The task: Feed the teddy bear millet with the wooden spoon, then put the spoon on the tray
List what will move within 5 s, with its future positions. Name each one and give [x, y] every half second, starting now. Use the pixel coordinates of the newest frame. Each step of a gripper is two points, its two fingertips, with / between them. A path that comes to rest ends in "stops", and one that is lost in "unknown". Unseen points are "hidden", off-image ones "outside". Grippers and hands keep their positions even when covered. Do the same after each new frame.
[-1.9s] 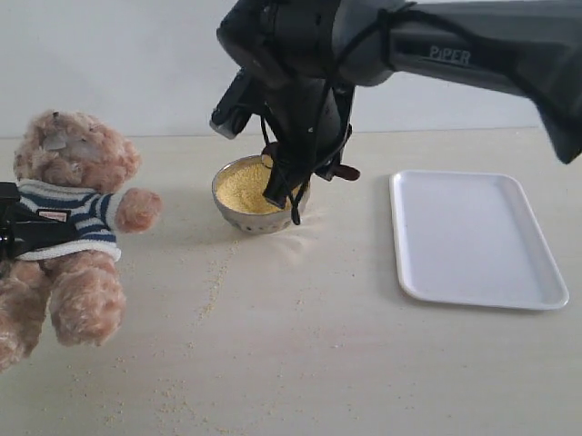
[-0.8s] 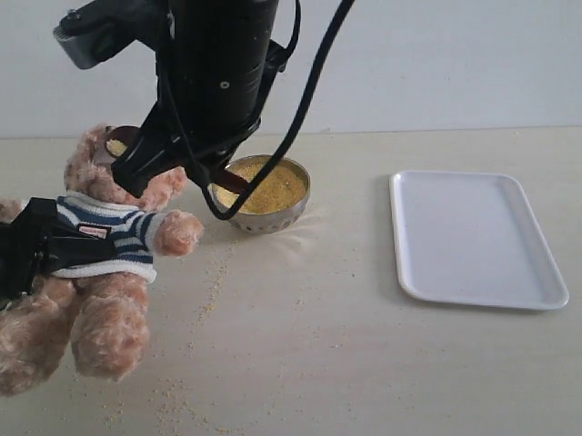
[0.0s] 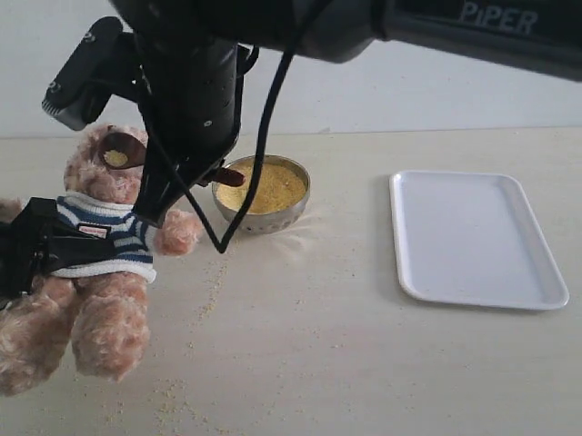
dark wooden spoon: [160, 162] [138, 148] [153, 149] [164, 148] [164, 144] [164, 141] hidden hidden hidden hidden [246, 130]
robot's right gripper: [198, 179]/[206, 164] [181, 162]/[185, 145] [202, 163]/[206, 146] [206, 163]/[210, 146] [200, 163]/[204, 146] [201, 156]/[205, 139] [200, 162]/[204, 144] [197, 164]/[200, 146] [198, 157]/[202, 139] [186, 140]/[188, 121] [219, 171]/[228, 156]

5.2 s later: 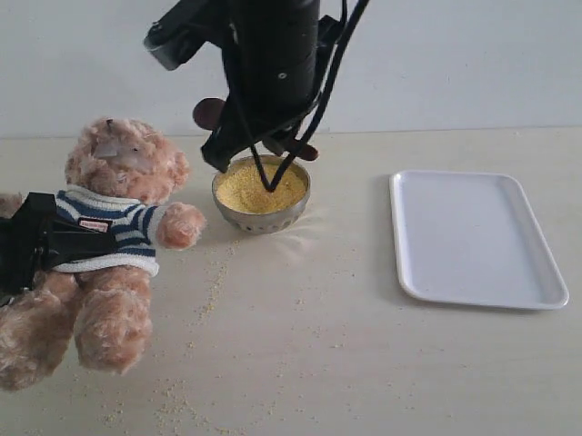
dark wooden spoon: [246, 130] [304, 157] [310, 183] [293, 169] [285, 163] [291, 181] [288, 188] [285, 195] [282, 194] [273, 179] [254, 156]
robot's right gripper: [268, 151]/[278, 139] [321, 182]/[330, 171] [325, 197]/[332, 186] [320, 187]/[326, 175] [314, 162]/[315, 148] [319, 188]/[319, 175] [313, 207]/[315, 194] [314, 209]/[318, 197] [309, 212]/[315, 200] [299, 204]/[306, 192] [287, 185]/[296, 173]

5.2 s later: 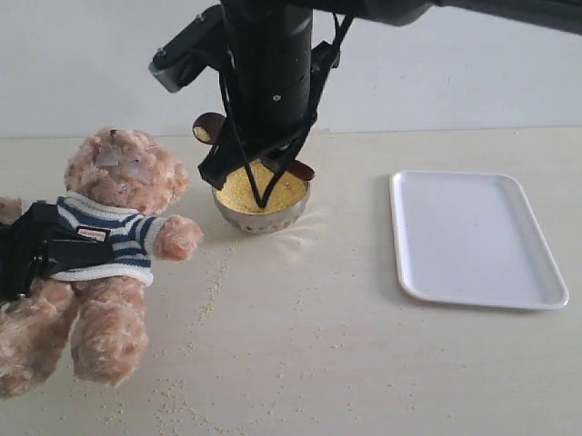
dark wooden spoon: [246, 146] [207, 131] [162, 162] [149, 154] [148, 131] [161, 122] [160, 126] [156, 128] [150, 136] [144, 146] [199, 39]
robot's left gripper: [101, 276]/[120, 251] [101, 272]/[120, 248] [104, 271]/[122, 246] [107, 270]/[125, 244] [110, 268]/[126, 243] stops
robot's right gripper: [272, 169]/[283, 157] [235, 157]/[249, 147] [180, 188]/[195, 177] [193, 180]/[203, 167] [201, 154]/[208, 139] [216, 137]/[222, 120] [209, 143]/[212, 126] [203, 133]/[204, 115] [220, 145]/[222, 128] [212, 161]/[219, 145] [215, 65]/[225, 46]

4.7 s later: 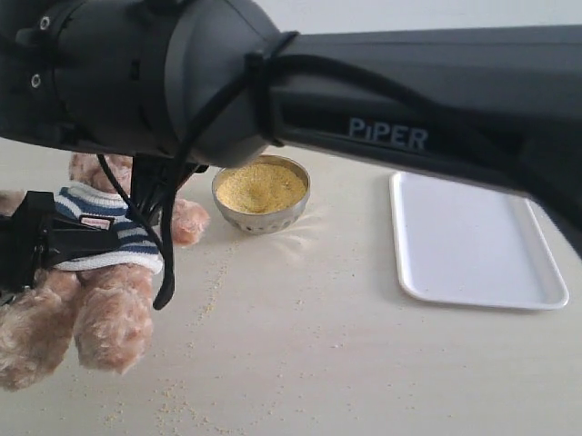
teddy bear in striped sweater: [99, 245] [100, 247] [100, 248] [98, 242] [96, 236] [89, 232] [85, 231] [88, 241] [98, 254] [115, 256] [115, 256]
dark wooden spoon: [141, 150] [218, 2] hidden hidden [488, 101] [447, 155] [467, 144] [465, 134] [460, 132] stops
robot's left gripper: [110, 266]/[126, 239] [110, 266]/[126, 241] [109, 266]/[127, 244] [109, 266]/[127, 244] [106, 258]/[123, 235] [93, 252]/[113, 230] [92, 248]/[112, 227] [95, 266]/[115, 248] [95, 270]/[123, 248] [89, 272]/[131, 241] [70, 251]/[112, 224]
robot's right gripper: [210, 147]/[217, 131] outside outside outside [536, 151]/[554, 139] [476, 224]/[491, 213] [492, 196]/[509, 193] [476, 191]/[492, 187] [469, 188]/[485, 185] stops

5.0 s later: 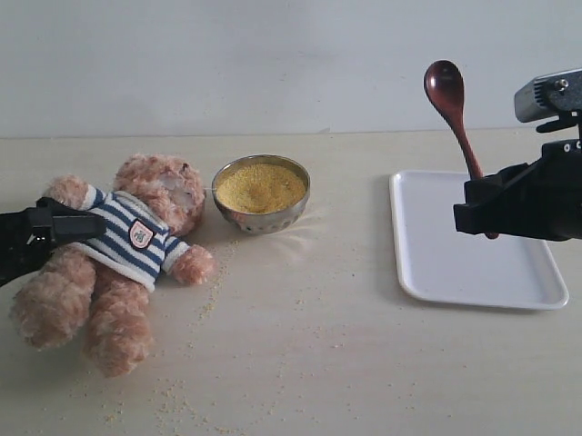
dark wooden spoon: [458, 131] [458, 131] [454, 129] [454, 129] [456, 134] [456, 134] [455, 134] [454, 134] [455, 134] [458, 137] [497, 118]
robot's left gripper: [70, 251]/[112, 224] [60, 227]/[82, 194] [3, 241]/[29, 218] [9, 176]/[9, 172] outside outside outside outside outside outside outside
robot's right gripper: [468, 188]/[483, 184] [468, 188]/[483, 184] [463, 186]/[478, 183] [463, 186]/[478, 183] [463, 191]/[479, 188] [463, 191]/[478, 188] [463, 191]/[478, 188] [461, 190]/[477, 187] [461, 190]/[476, 187] [467, 192]/[482, 189] [503, 167]/[520, 164]

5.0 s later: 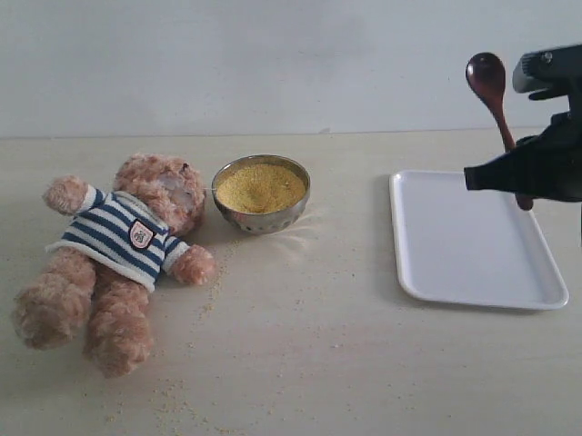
dark wooden spoon: [497, 118] [486, 189] [466, 210] [464, 221] [477, 213] [477, 213] [476, 224] stops
robot's right gripper: [503, 167]/[520, 164] [494, 225]/[509, 222] [476, 242]/[490, 238] [475, 252]/[489, 248] [480, 240]/[493, 237] [485, 241]/[498, 238] [481, 245]/[506, 240] [564, 101]/[566, 101] outside outside outside

